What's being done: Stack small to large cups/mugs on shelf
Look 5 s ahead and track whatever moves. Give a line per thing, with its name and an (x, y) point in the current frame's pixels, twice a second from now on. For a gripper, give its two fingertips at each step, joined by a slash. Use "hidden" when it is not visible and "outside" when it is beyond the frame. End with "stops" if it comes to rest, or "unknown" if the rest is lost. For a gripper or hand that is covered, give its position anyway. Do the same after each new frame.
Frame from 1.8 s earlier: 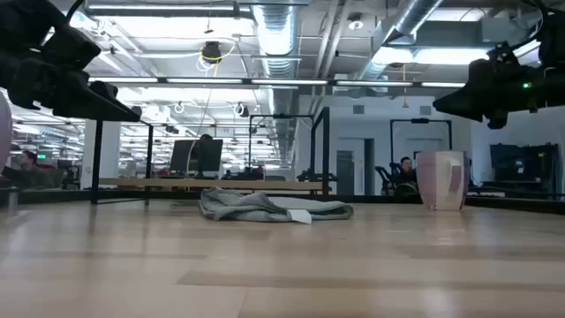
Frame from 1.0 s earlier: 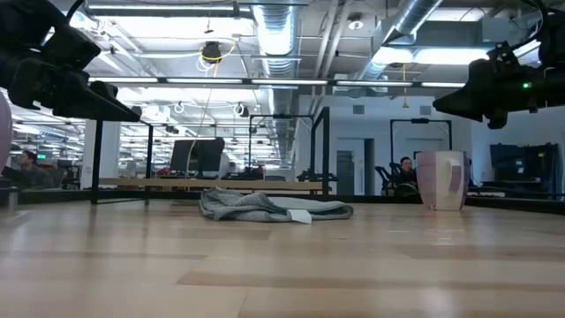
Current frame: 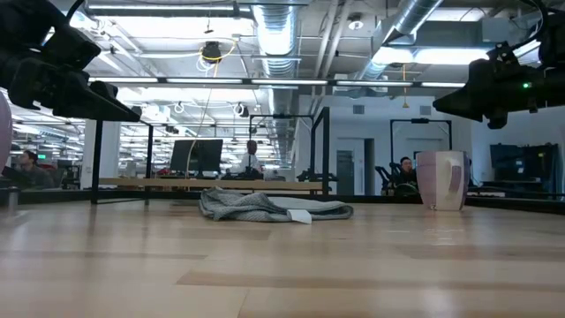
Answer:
robot's left gripper: (137, 111)/(125, 110) (137, 111)/(125, 110) (137, 111)/(125, 110) (137, 111)/(125, 110) (137, 111)/(125, 110) (137, 111)/(126, 110) (145, 59)/(132, 50) (148, 63)/(139, 56) (150, 71)/(145, 64) (146, 59)/(135, 49) outside

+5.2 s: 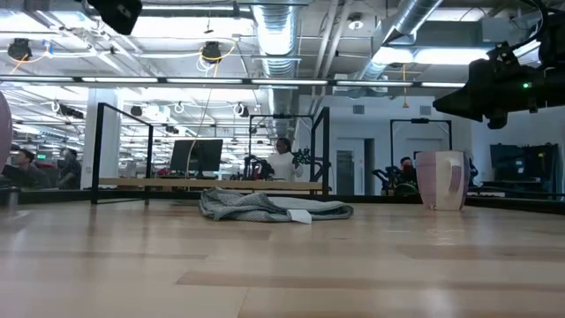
robot's left gripper: outside (144, 8)/outside (166, 44)/(151, 35) (154, 71)/(124, 59) (81, 60)/(46, 10) outside outside outside outside outside outside

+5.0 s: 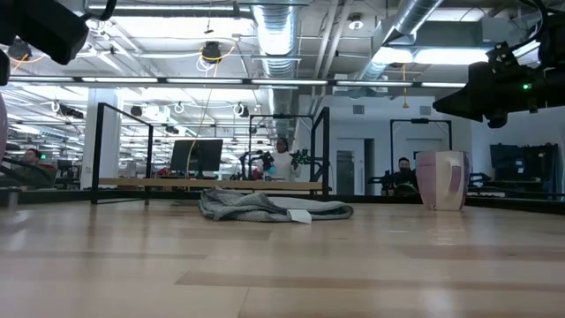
pink ribbed bubble mug: (0, 146) (0, 147) (0, 147) (0, 148) hidden (30, 151) (103, 161) (112, 162) (123, 161) (140, 148) (157, 134)
robot's left gripper: outside outside outside outside outside (52, 172)/(47, 172) (124, 175)/(121, 176) (139, 176)/(136, 176) (139, 162)/(136, 163) (153, 125)/(150, 125) (166, 133)/(163, 133)

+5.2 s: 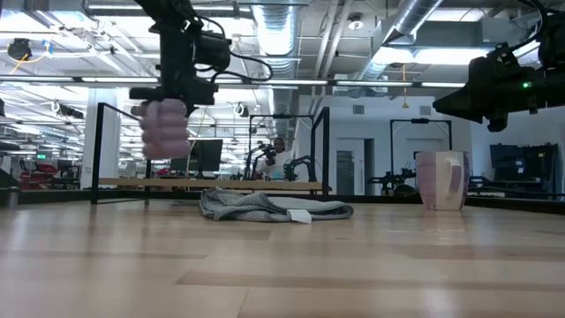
pink ribbed bubble mug: (164, 129) (173, 136) (182, 144) (175, 151) (177, 153) (179, 153) stops
robot's left gripper: (179, 135)/(176, 135) (187, 136)/(185, 137) (190, 150)/(188, 150) (184, 156)/(181, 156) (188, 156)/(185, 157) (191, 156)/(187, 157) (191, 156)/(187, 157) (193, 157)/(190, 157) (194, 156)/(186, 157) (198, 147)/(189, 147) (191, 134)/(183, 134)
robot's right gripper: (434, 105)/(437, 109) (434, 105)/(437, 109) (434, 106)/(437, 109) (434, 105)/(437, 109) (434, 106)/(437, 109) (434, 106)/(437, 109) (434, 106)/(437, 109) (434, 105)/(437, 109) (434, 106)/(437, 109) (434, 108)/(437, 111) (431, 126)/(434, 128)

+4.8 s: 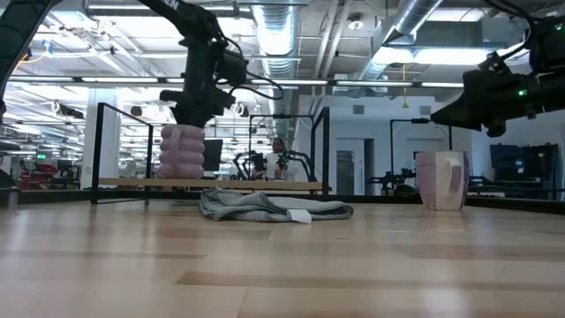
robot's left gripper: (194, 139)/(186, 139) (194, 124)/(187, 124) (217, 110)/(212, 108) (226, 115)/(222, 113) (218, 124)/(215, 121) (210, 125)/(206, 123) (221, 126)/(218, 124) (220, 137)/(217, 135) (207, 139)/(203, 137) (202, 138)/(198, 135) (198, 137)/(194, 134)

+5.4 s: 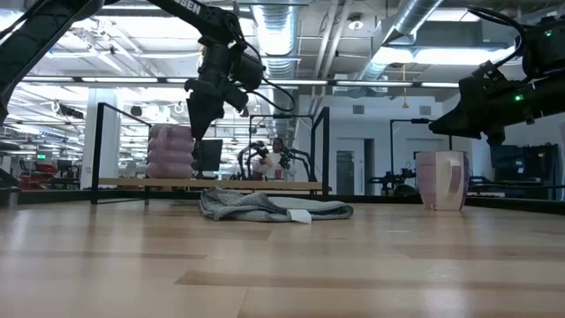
robot's left gripper: (197, 137)/(193, 135) (196, 136)/(192, 134) (196, 137)/(193, 133) (197, 137)/(193, 133) (247, 113)/(243, 107) (254, 26)/(249, 19) outside outside (159, 37)/(154, 30) (152, 64)/(150, 58) (154, 81)/(154, 76)

